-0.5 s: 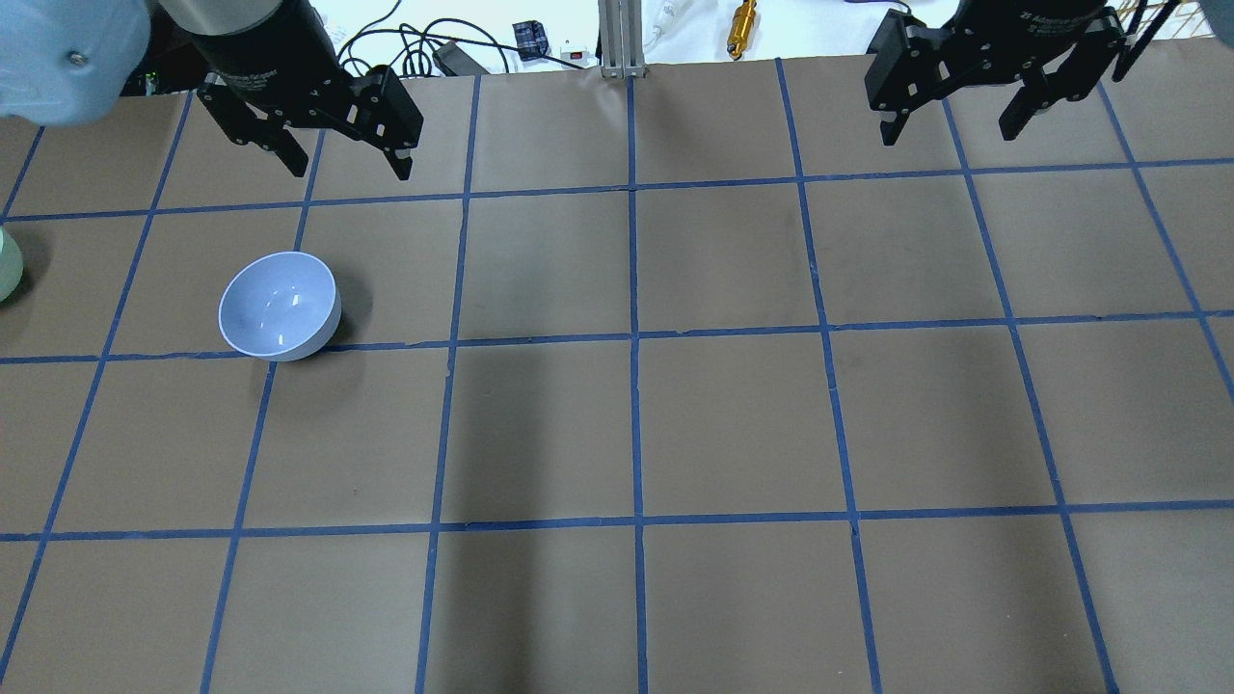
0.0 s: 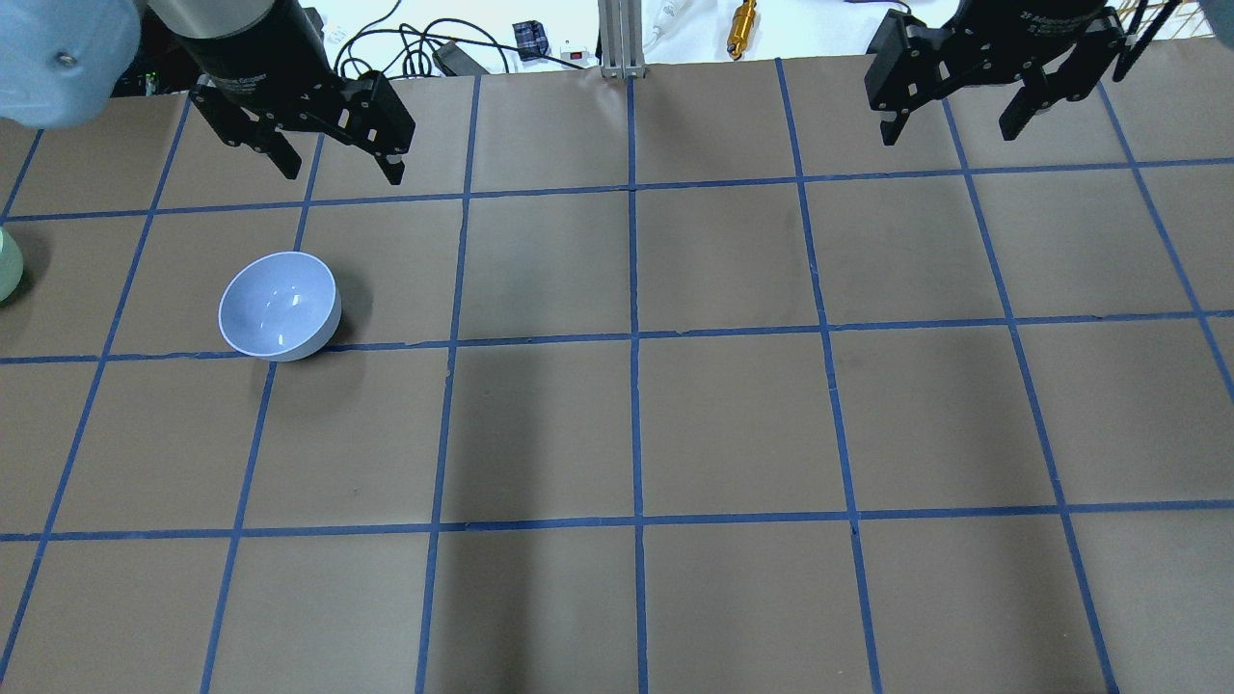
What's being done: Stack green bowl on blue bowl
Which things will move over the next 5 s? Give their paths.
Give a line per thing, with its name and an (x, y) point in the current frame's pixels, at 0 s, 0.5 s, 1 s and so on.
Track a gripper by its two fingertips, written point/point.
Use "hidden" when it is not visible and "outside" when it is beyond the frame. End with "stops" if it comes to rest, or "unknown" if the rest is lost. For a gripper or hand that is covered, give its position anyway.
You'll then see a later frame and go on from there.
green bowl: (6, 264) (6, 264) (6, 264) (6, 264) (6, 264) (6, 264) (6, 264) (6, 260) (55, 252) (128, 243) (200, 234)
robot's left gripper: (283, 172)/(376, 179) (110, 194)/(189, 208) outside outside outside outside outside outside outside (37, 266)/(36, 269) (189, 290)/(189, 293)

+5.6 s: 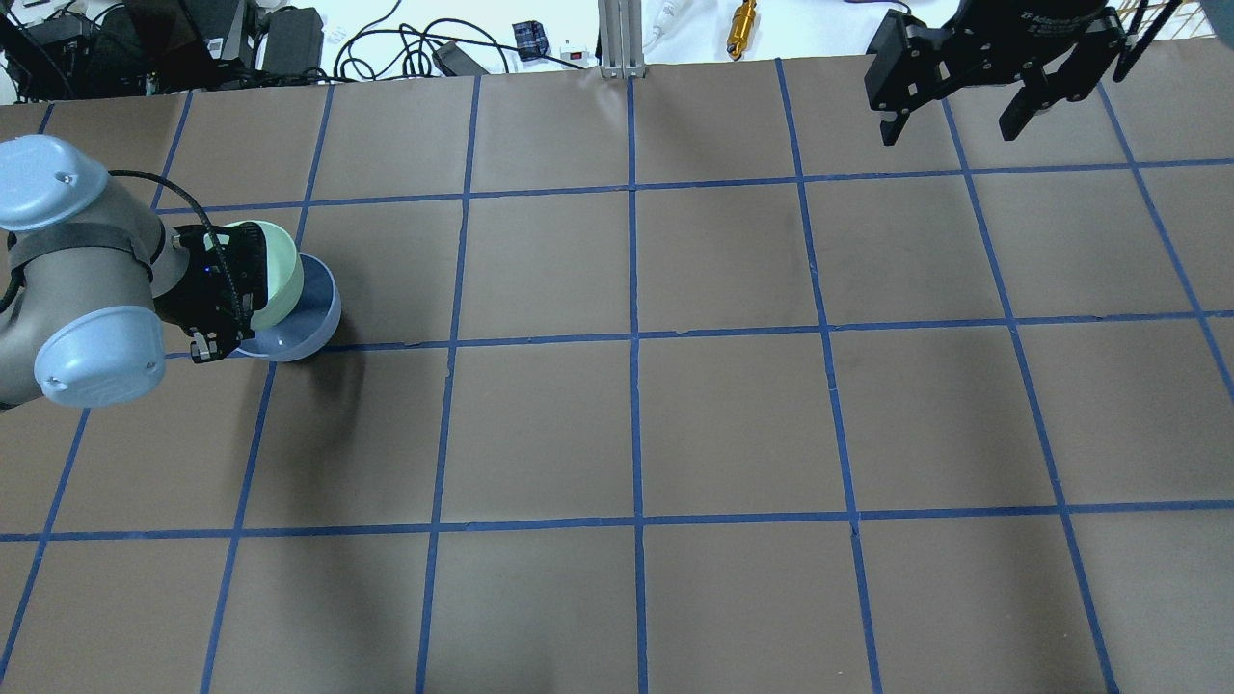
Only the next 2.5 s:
green bowl: (251, 276) (277, 301) stops
robot's left gripper: (248, 331)/(248, 334) (265, 333)/(266, 350) (218, 264)/(228, 321) (144, 255)/(178, 310) (190, 258)/(271, 278) (294, 246)/(392, 241)

